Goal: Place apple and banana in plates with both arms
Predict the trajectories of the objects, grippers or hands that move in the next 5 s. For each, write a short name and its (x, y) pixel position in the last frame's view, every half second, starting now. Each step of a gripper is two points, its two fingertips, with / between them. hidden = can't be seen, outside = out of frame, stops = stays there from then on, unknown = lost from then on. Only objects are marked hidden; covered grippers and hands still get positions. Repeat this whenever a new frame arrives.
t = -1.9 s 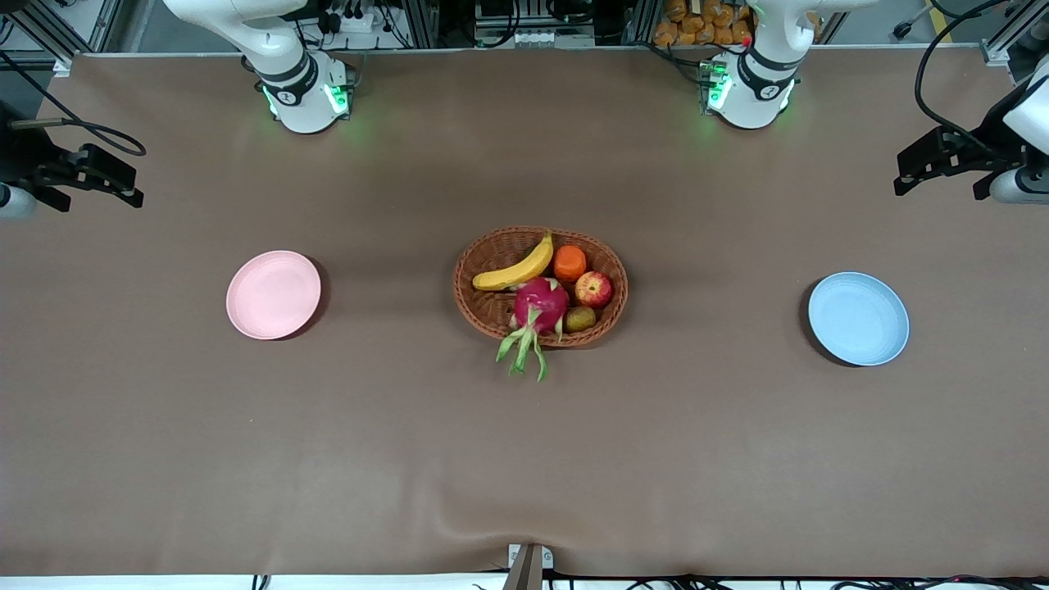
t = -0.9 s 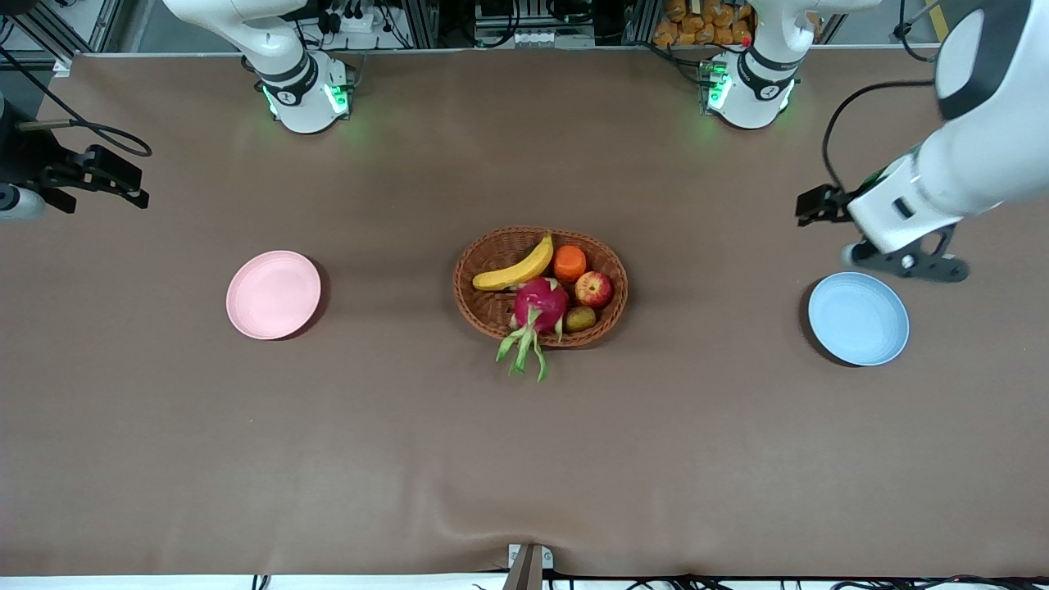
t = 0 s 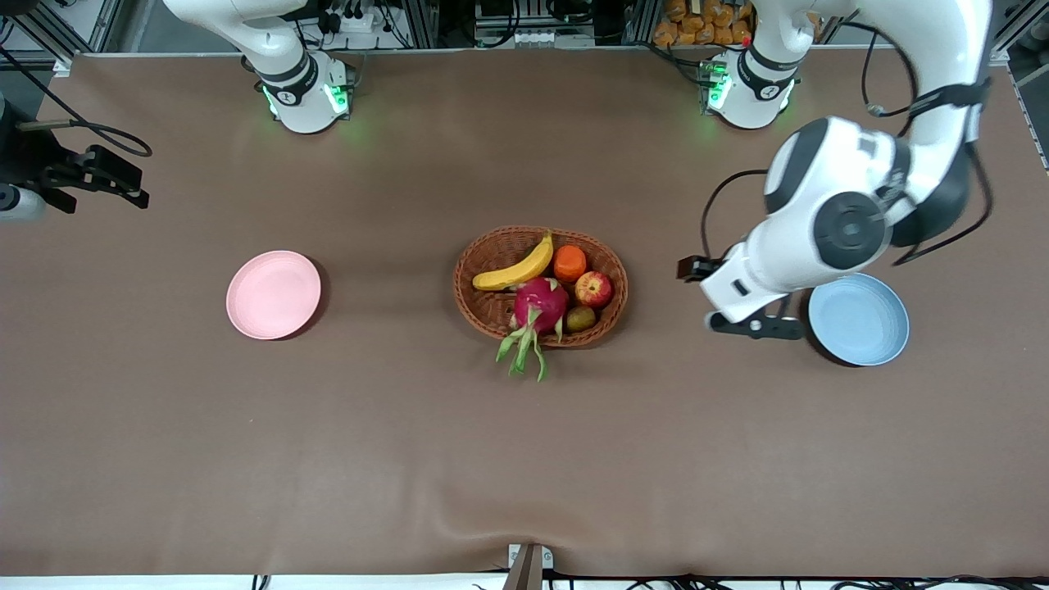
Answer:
robot's left gripper: (689, 277)/(742, 282) (634, 293)/(683, 291) (584, 291)/(630, 286) (581, 299)/(625, 295) (571, 294)/(614, 289) (572, 293)/(616, 288) (574, 292)/(616, 286) (571, 289)/(613, 284) (577, 286)/(610, 282) (607, 274)/(644, 269) (705, 299)/(743, 298)

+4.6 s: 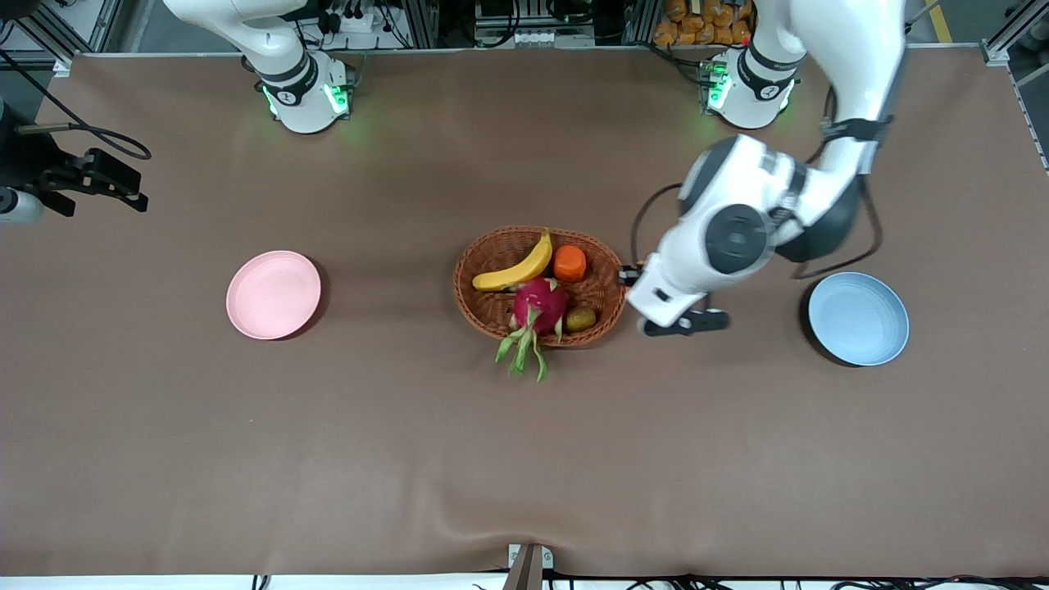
red apple: hidden (797, 310) (819, 310) (860, 310) stops
robot's left gripper: (631, 281)/(668, 277) (739, 303)/(777, 303) (819, 306)/(856, 310) (857, 306)/(893, 311) (851, 303)/(884, 308) (850, 305)/(883, 310) (846, 304)/(890, 311) (863, 312)/(910, 320) (874, 320)/(925, 331) (880, 325)/(935, 338) (880, 310)/(945, 328)
robot's right gripper: (76, 210)/(143, 206) (77, 210)/(145, 206) (95, 211)/(163, 204) (109, 209)/(177, 203) (143, 207)/(210, 199) (301, 193)/(364, 196) (395, 205)/(451, 210) (463, 226)/(512, 239) (492, 240)/(538, 254) (515, 244)/(557, 260) (518, 244)/(558, 260)

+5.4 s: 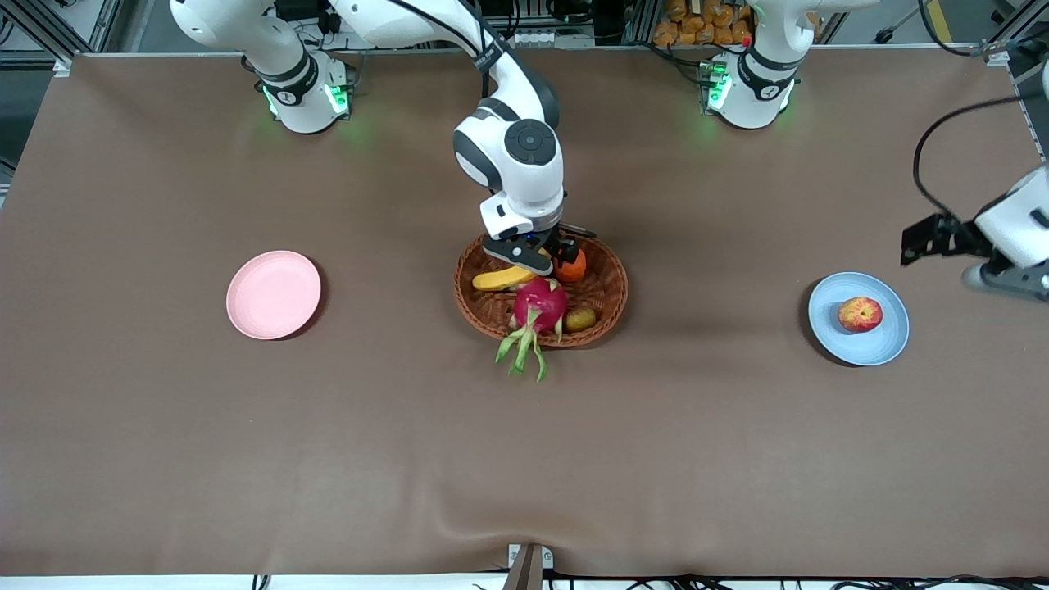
yellow banana: (518, 267) (518, 268) (518, 270) (519, 269) (517, 266) (506, 260) (481, 262) (443, 271) (405, 279) (366, 286) (322, 285)
robot's left gripper: (906, 262)/(975, 275) (920, 203)/(992, 213) (934, 192)/(1008, 196) (928, 191)/(1001, 192) (927, 192)/(999, 190) (923, 193)/(995, 189) stops
robot's right gripper: (520, 250)/(559, 264) (524, 253)/(555, 265) (529, 256)/(551, 265) (534, 256)/(552, 263) (534, 250)/(552, 257) (531, 240)/(549, 248) (499, 244)/(517, 254) (450, 256)/(469, 267) (421, 267)/(440, 278) (387, 275)/(405, 287) (339, 284)/(357, 295)

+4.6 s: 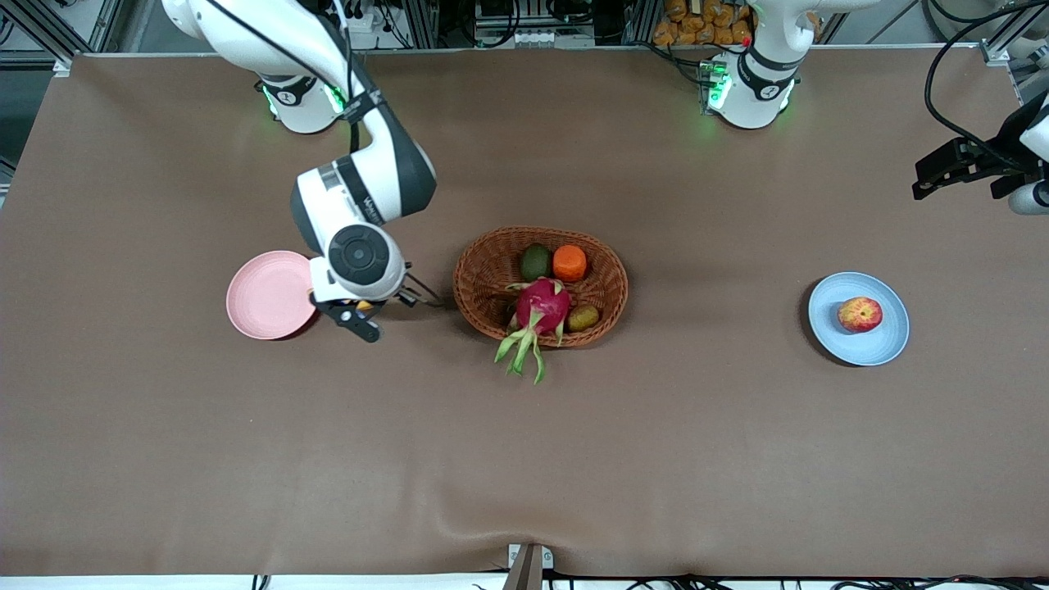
yellow banana: (361, 287) (316, 285) (281, 287) (279, 288) stops
robot's right gripper: (379, 277)/(397, 289) (332, 285)/(350, 296) (293, 280)/(311, 291) (292, 275)/(310, 285) (290, 276)/(307, 286) (285, 279)/(302, 289) (283, 278)/(314, 294) (262, 257)/(308, 282) (206, 223)/(264, 241) (66, 166)/(133, 171) (13, 162)/(82, 164)

